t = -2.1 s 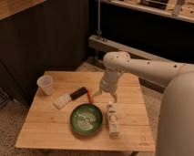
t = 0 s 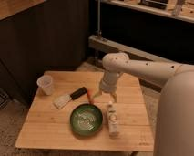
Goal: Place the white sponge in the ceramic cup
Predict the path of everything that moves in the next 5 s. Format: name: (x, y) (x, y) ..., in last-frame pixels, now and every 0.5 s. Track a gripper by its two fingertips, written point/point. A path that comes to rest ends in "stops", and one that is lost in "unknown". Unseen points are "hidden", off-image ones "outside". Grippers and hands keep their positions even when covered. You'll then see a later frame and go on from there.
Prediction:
robot's right gripper: (92, 99)/(112, 100) (92, 99)/(112, 100) (92, 100)/(112, 100) (89, 101)/(110, 100) (75, 101)/(99, 102) (75, 102)/(98, 99) (71, 99)/(95, 98) (66, 88)/(88, 95) (64, 85)/(85, 93) (60, 84)/(80, 92) (56, 86)/(75, 93)

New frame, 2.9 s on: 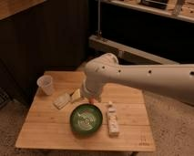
robot's right gripper: (74, 102)/(97, 99) (65, 90)/(88, 96) (65, 85)/(86, 93) (62, 84)/(82, 92) (56, 85)/(75, 93) (58, 87)/(77, 94) (58, 88)/(77, 96) (58, 89)/(77, 97) (58, 90)/(77, 97) stops

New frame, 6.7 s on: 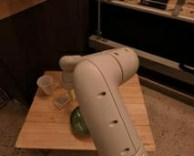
robot's right gripper: (55, 91)/(72, 100) (54, 90)/(70, 100) (52, 90)/(68, 100) (54, 90)/(69, 99) (57, 90)/(72, 98) (56, 91)/(72, 98) (57, 92)/(72, 100) (56, 94)/(71, 103) (55, 94)/(70, 103) (59, 95)/(66, 99) (62, 95)/(63, 96)

